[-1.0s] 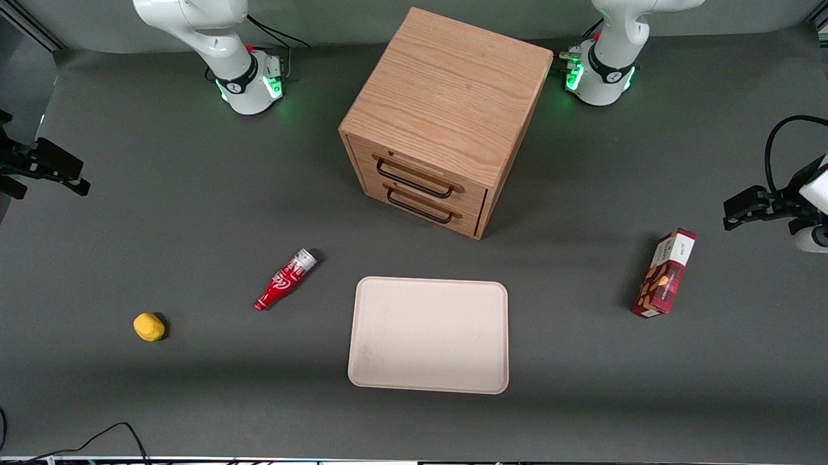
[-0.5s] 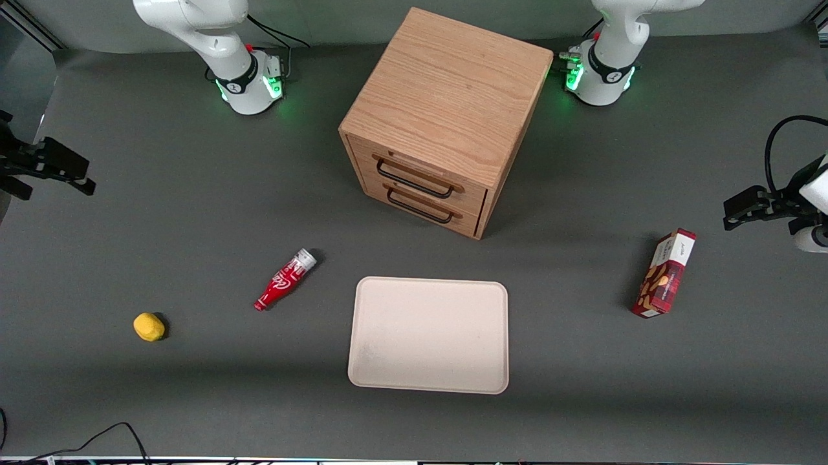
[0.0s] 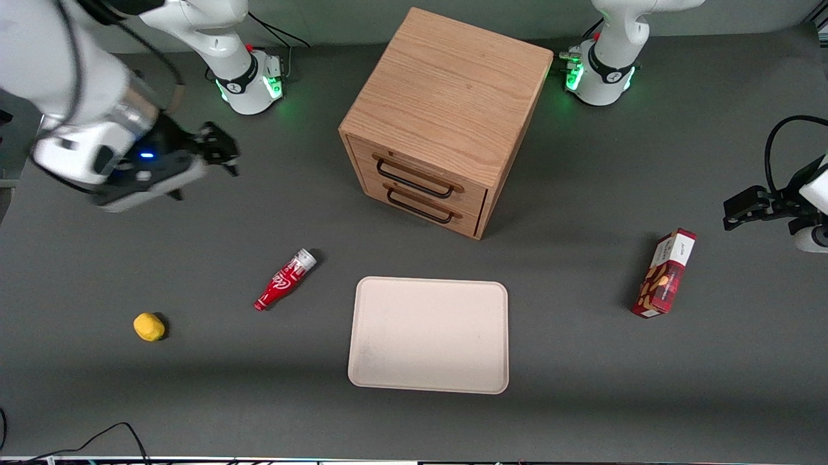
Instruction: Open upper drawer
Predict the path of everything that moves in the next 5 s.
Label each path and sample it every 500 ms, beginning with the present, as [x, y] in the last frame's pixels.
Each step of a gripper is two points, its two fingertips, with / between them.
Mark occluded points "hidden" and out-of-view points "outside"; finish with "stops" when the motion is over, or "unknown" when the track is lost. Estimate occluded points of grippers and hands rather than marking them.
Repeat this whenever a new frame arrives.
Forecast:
wooden upper drawer with black handle: [441, 127] [441, 127] [441, 127] [441, 127] [441, 127] [434, 141] [424, 160] [414, 180] [403, 201] [392, 221] [392, 222]
gripper: [180, 195]/[231, 173] [305, 212]/[341, 182] [371, 219]/[400, 187] [392, 211]/[419, 180] [393, 215]/[420, 185] [377, 232]/[405, 201] [356, 252]/[385, 221] [342, 271]/[374, 241] [316, 298]/[348, 266] [303, 310]/[336, 278] [307, 304]/[343, 276]

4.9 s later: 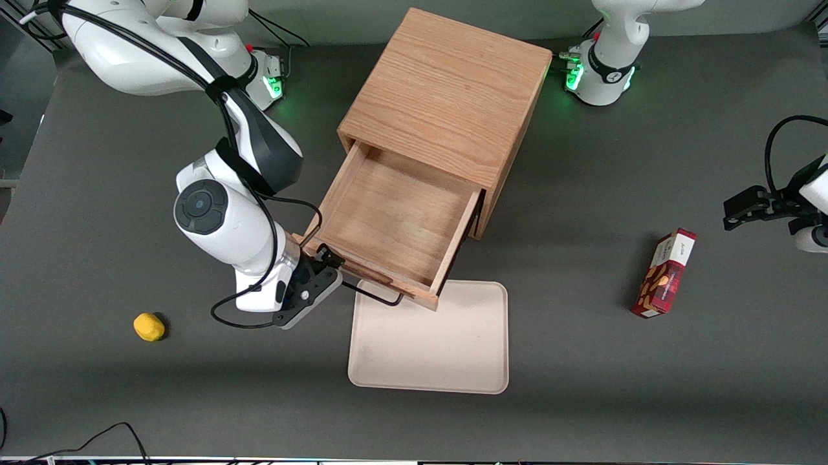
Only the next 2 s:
gripper: [305, 308]/[339, 278] [292, 277]/[334, 255] [100, 233]/[155, 226] outside/[44, 207] [12, 201]/[60, 207]

